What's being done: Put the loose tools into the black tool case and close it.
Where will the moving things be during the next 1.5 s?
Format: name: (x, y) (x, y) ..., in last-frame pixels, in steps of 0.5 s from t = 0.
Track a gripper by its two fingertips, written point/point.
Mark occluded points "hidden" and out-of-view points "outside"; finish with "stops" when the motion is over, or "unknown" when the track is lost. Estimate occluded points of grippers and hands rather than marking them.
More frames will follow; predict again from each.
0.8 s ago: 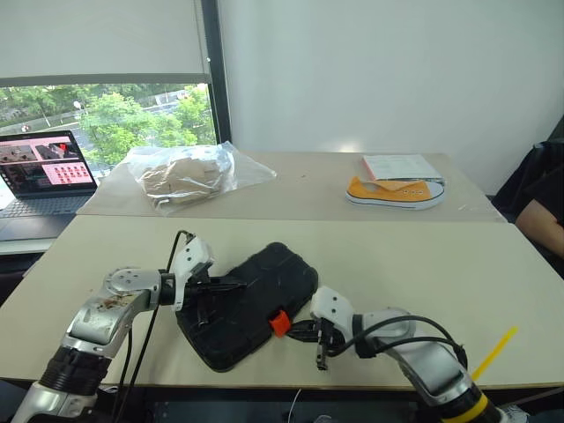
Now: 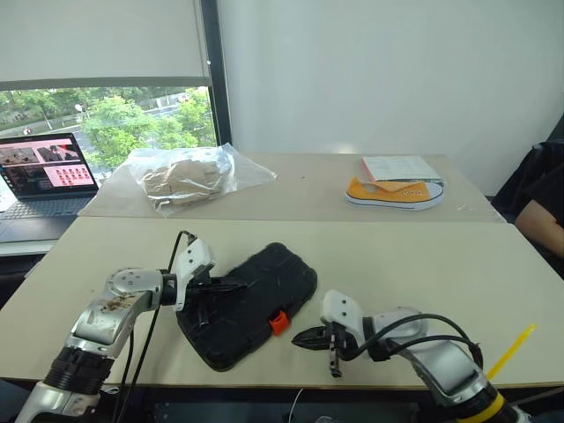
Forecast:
right gripper: (292, 343)/(293, 339) (280, 337)/(282, 333) (274, 332)/(276, 329) (269, 330)/(271, 328)

